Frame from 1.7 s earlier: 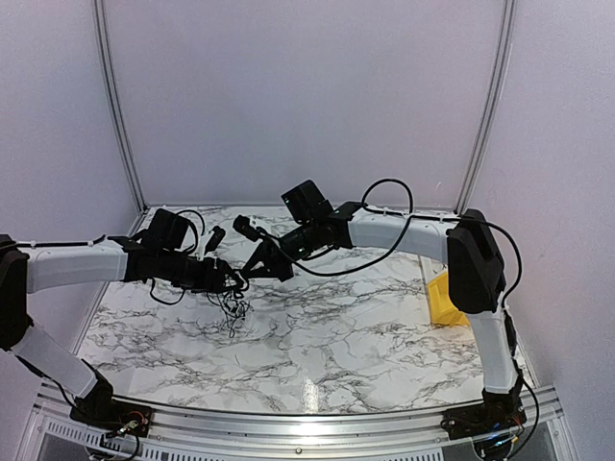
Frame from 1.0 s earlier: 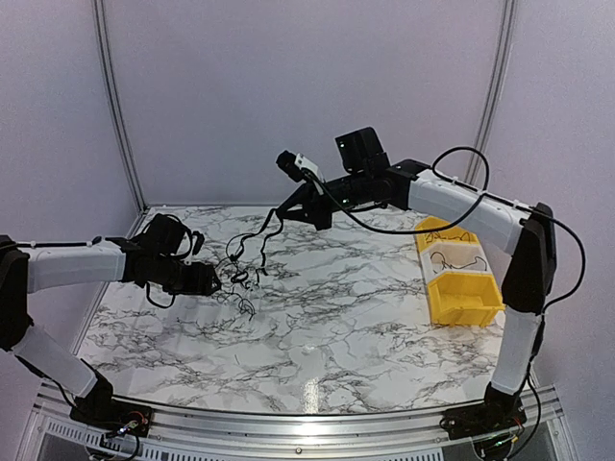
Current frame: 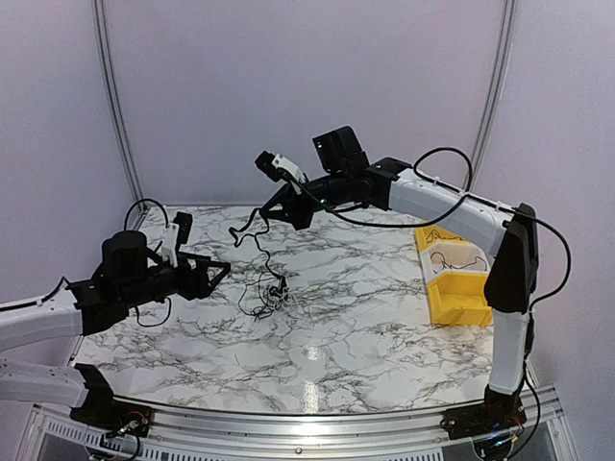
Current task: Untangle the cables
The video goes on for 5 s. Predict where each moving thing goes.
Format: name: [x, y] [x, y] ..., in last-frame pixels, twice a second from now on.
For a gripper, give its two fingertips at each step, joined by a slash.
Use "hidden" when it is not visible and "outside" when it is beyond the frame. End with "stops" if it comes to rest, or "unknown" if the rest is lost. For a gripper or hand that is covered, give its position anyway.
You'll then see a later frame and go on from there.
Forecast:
flat black cable: [261, 248] [255, 229] [270, 200] [298, 175] [322, 150] [331, 171] [352, 154] [348, 150] stops
long thin black cable: [259, 296] [259, 297] [264, 296] [275, 285] [264, 273] [254, 282] [317, 268] [317, 272] [318, 273] [321, 269] [321, 268]
short thin black cable: [264, 306] [264, 306] [264, 308] [265, 309] [266, 309] [262, 308] [275, 296] [277, 295] [278, 295] stops
robot's left gripper: [209, 260]/[229, 266] [250, 257]/[271, 268] [275, 266]/[282, 268] [273, 262]/[276, 263] [242, 239]/[242, 239] [231, 250]/[236, 252] [234, 267]/[248, 272] [287, 264]/[304, 274] [303, 271]/[318, 278] [326, 259]/[334, 261] [332, 256]/[340, 259]
robot's right gripper: [262, 214]/[262, 214] [258, 187]/[258, 187] [270, 161]/[270, 161] [343, 83]/[344, 82] [392, 70]/[392, 70] [399, 108]/[399, 108] [374, 85]/[374, 85] [371, 73]/[371, 73] [368, 79]/[368, 79] stops

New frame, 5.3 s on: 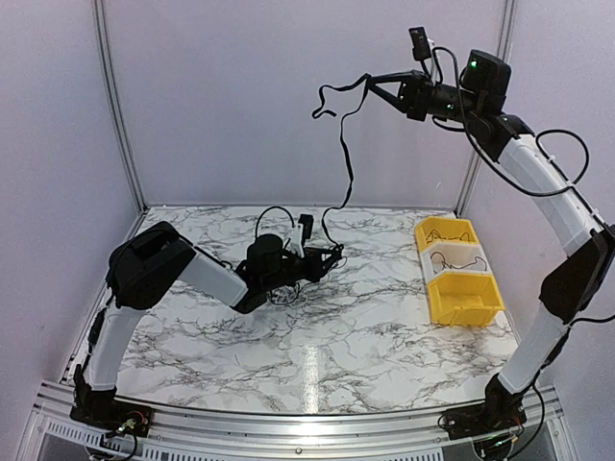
flat black cable: [344, 151] [384, 120] [416, 115] [408, 155] [447, 172] [468, 204] [480, 207] [486, 222] [470, 247] [453, 259] [448, 261]
long thin black cable: [321, 269] [302, 285] [267, 291] [266, 296] stops
short thin black cable: [283, 294] [279, 298] [253, 300] stops
thin white cable: [288, 298] [279, 306] [245, 312] stops
robot's left gripper: [336, 254]/[338, 254] [307, 286]/[307, 286] [263, 294]/[264, 294] [237, 269]/[255, 274] [225, 269]/[244, 273] [222, 270]/[242, 275] [221, 270]/[241, 274] [221, 270]/[241, 274] [221, 272]/[241, 276] [223, 275]/[243, 279] [219, 283]/[239, 285]
robot's right gripper: [367, 83]/[367, 83] [421, 42]/[421, 42] [434, 45]/[434, 45] [434, 101]/[434, 101] [478, 121]/[478, 121] [490, 161]/[490, 161] [505, 153]/[505, 153] [519, 164]/[519, 164] [491, 228]/[491, 228] [474, 256]/[481, 254] [429, 234]/[436, 228]

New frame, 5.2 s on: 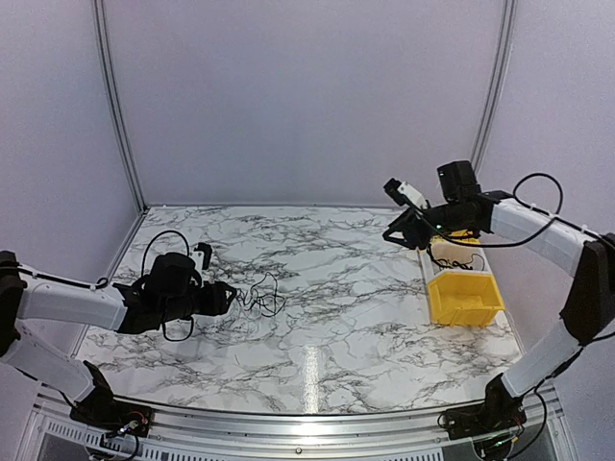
long thin black cable: [264, 296] [264, 296] [262, 282] [257, 260] [253, 238] [290, 202] [352, 162] [414, 159] [433, 195] [455, 209] [469, 216]
robot's left gripper: [215, 291]/[235, 292] [223, 297]/[242, 297] [223, 295]/[242, 294] [236, 291]/[256, 289] [256, 285]/[269, 283] [258, 286]/[265, 285] [253, 289]/[258, 288] [250, 290]/[258, 289] [247, 288]/[256, 287] stops
robot's right gripper: [384, 237]/[390, 228] [288, 262]/[294, 251] [270, 279]/[275, 271] [270, 265]/[270, 265] [255, 232]/[255, 232] [281, 122]/[281, 121] [386, 62]/[386, 62] [414, 66]/[414, 66] [436, 141]/[436, 141] [485, 177]/[485, 177] [494, 164]/[494, 164]

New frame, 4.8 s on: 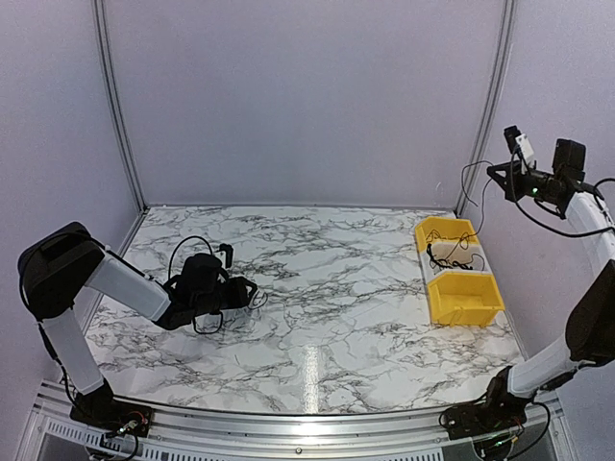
long thin black cable: [466, 216] [469, 225] [462, 252] [459, 257] [459, 257] [459, 257] hidden hidden hidden hidden hidden
robot's left gripper: [245, 288]/[255, 287] [244, 289]/[255, 287] [244, 288]/[255, 286] [243, 274]/[255, 273] [228, 276]/[242, 275] [219, 297]/[235, 296] [219, 309]/[234, 308] [224, 313]/[231, 312] [217, 282]/[217, 282] [213, 300]/[229, 300] [232, 315]/[238, 316]
robot's right gripper: [488, 170]/[488, 170] [487, 192]/[487, 192] [474, 238]/[474, 238] [474, 239]/[483, 232] [381, 249]/[386, 237] [290, 297]/[293, 283] [271, 305]/[274, 292] [261, 303]/[265, 295] [269, 305]/[274, 296] [263, 291]/[267, 280] [268, 297]/[271, 286]

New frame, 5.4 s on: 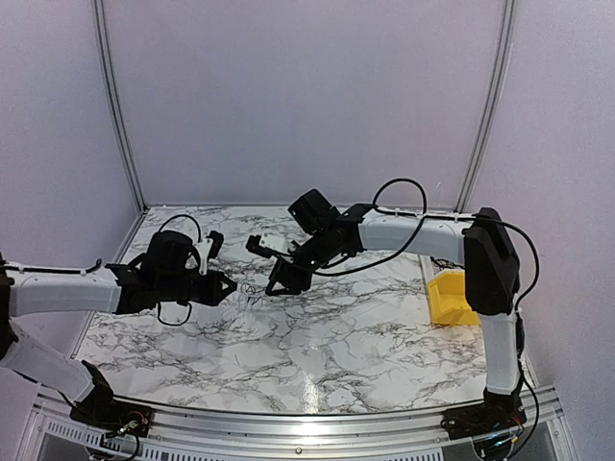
short thin black cable: [253, 294] [262, 276] [260, 309] [269, 316] [275, 316] stops
thin white cable: [245, 301] [254, 256] [239, 238] [214, 193] [202, 191] [240, 220] [253, 226] [259, 228] [273, 219] [316, 185] [396, 186]
robot's left gripper: [235, 286]/[236, 286] [238, 233]/[238, 233] [221, 211]/[222, 211] [184, 147]/[184, 147] [172, 128]/[172, 128] [214, 184]/[214, 184] [238, 191]/[238, 191] [244, 195]/[245, 195] [247, 198]/[251, 198] [242, 211]/[256, 215] [242, 224]/[257, 228]
robot's right gripper: [268, 293]/[271, 280] [249, 245]/[253, 226] [249, 290]/[249, 286] [263, 302]/[264, 300] [272, 307]/[276, 298] [282, 244]/[286, 221] [269, 203]/[274, 182] [264, 203]/[267, 191] [268, 192]/[268, 192] [345, 138]/[345, 138] [431, 136]/[431, 136]

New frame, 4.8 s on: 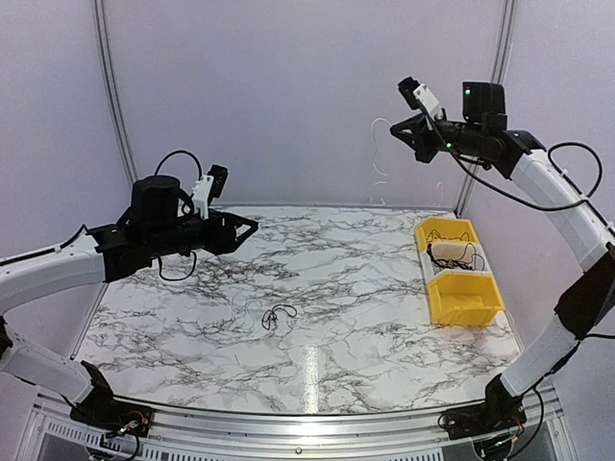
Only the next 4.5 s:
thin white cable: [379, 175] [416, 199] [453, 224] [466, 257] [470, 290] [469, 292] [469, 291] [466, 300] stops
robot's left gripper: [242, 222]/[257, 226] [243, 226]/[259, 230] [243, 228]/[260, 231] [239, 231]/[256, 233] [225, 235]/[242, 240] [222, 239]/[239, 244] [222, 238]/[238, 243] [222, 238]/[238, 243] [224, 243]/[240, 247] [223, 312]/[240, 312]
robot's right gripper: [393, 131]/[394, 130] [458, 137]/[458, 137] [486, 168]/[486, 167] [499, 227]/[499, 227] [485, 273]/[485, 273] [479, 277]/[479, 277] [485, 260]/[485, 260] [475, 293]/[480, 285] [466, 255]/[476, 242] [368, 284]/[371, 272]

